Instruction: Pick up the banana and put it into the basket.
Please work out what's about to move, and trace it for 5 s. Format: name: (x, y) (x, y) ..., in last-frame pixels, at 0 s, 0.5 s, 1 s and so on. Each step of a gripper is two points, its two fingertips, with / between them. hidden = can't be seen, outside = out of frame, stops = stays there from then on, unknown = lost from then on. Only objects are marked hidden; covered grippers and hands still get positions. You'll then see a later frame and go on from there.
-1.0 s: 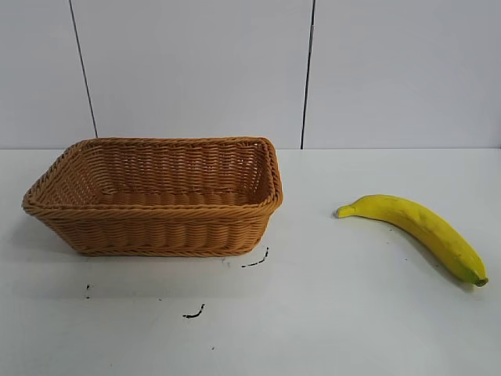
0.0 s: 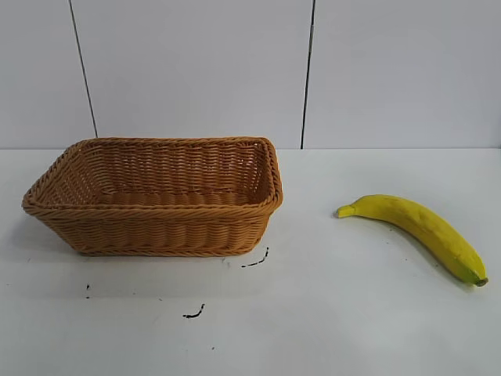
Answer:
yellow banana: (423, 227) (423, 227) (423, 227) (423, 227) (423, 227) (423, 227) (423, 227) (419, 225) (425, 152) (380, 94) (274, 112)
robot's right gripper: outside outside (432, 160)/(469, 154) (404, 219)/(439, 210) (398, 226)/(433, 217) (399, 226)/(430, 218) (402, 230)/(431, 223) (413, 230)/(430, 226) (421, 163)/(439, 159) (378, 82)/(394, 79) (249, 85)/(260, 77)

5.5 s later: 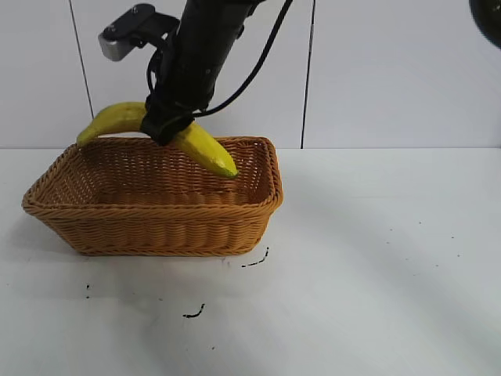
yellow banana: (163, 132) (165, 168) (168, 192) stops
robot's right gripper: (163, 138)/(172, 127) (163, 162)/(173, 150) (157, 166)/(181, 145) (235, 116)/(267, 109) (369, 109)/(404, 109) (411, 105)/(452, 107) outside outside outside stops

